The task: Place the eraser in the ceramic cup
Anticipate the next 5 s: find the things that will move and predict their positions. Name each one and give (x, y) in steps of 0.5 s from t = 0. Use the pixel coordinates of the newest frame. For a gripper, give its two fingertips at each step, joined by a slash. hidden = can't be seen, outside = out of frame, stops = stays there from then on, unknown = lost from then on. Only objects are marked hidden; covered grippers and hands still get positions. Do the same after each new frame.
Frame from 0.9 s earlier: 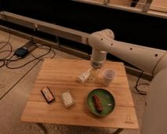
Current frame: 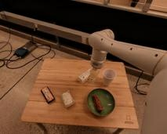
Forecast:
robot's right gripper: (92, 83)/(98, 70) (92, 83)/(98, 70) (92, 83)/(98, 70) (92, 83)/(98, 70) (92, 83)/(98, 70) (88, 84)/(95, 71) (69, 90)/(77, 75) (52, 95)/(62, 80) (45, 98)/(56, 84) (42, 102)/(53, 88) (40, 104)/(52, 90)

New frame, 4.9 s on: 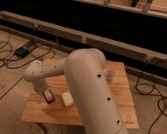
black and orange eraser box: (48, 95) (48, 95) (48, 95) (47, 95) (46, 93) (51, 84) (66, 71) (82, 65) (95, 64) (104, 65) (108, 66)
robot's right gripper: (40, 104)/(51, 90) (41, 104)/(52, 91) (42, 103)/(51, 91) (46, 99)/(49, 95) (44, 95)/(45, 95) (51, 85)/(52, 85) (66, 72)/(67, 71) (83, 66)/(84, 65) (95, 65)/(96, 65) (103, 66)/(104, 65) (105, 68)/(109, 65)

